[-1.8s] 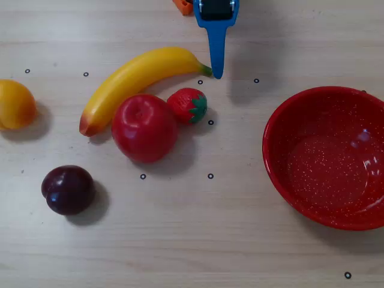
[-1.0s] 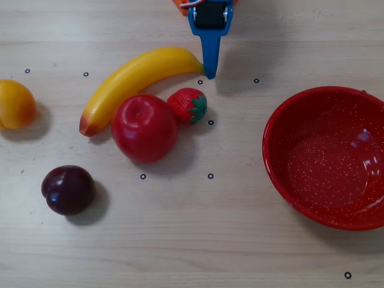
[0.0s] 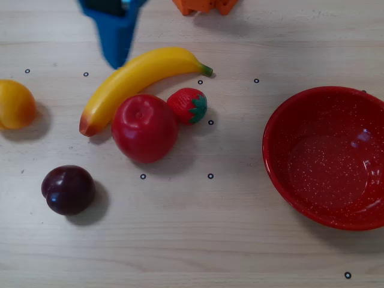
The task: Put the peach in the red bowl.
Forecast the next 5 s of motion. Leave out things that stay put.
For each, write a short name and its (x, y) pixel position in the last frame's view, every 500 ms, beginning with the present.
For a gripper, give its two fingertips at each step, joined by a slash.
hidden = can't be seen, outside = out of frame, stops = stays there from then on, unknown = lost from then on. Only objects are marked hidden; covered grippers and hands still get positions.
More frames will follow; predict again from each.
blue gripper: (118, 65)/(115, 67) (31, 68)/(23, 71) outside outside (24, 75)/(0, 105) (32, 81)/(0, 124) (20, 86)/(0, 130) (22, 88)/(0, 135) stops

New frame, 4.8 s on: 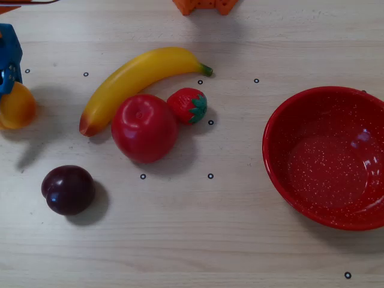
yellow-orange peach: (10, 104) (10, 104) (10, 104) (7, 92) (0, 62) (0, 8) (111, 49) (223, 90) (334, 131) (338, 141) (351, 175)
blue gripper: (20, 88)/(0, 139) (19, 88)/(0, 137) (18, 88)/(0, 136) (12, 76)/(0, 123) (0, 46)/(0, 90) (7, 0)/(0, 29) (109, 41)/(123, 71) (210, 82)/(245, 114) (312, 123)/(368, 156) (314, 129)/(371, 160) (346, 145)/(381, 162)

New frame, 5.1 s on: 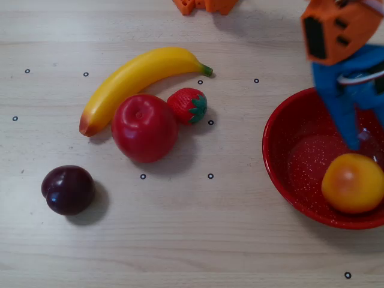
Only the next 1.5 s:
yellow-orange peach: (353, 183) (362, 174) (337, 171) (331, 170)
blue gripper: (354, 148)/(383, 162) (262, 88)/(269, 94) (210, 61)/(209, 65) (201, 72)/(200, 76)

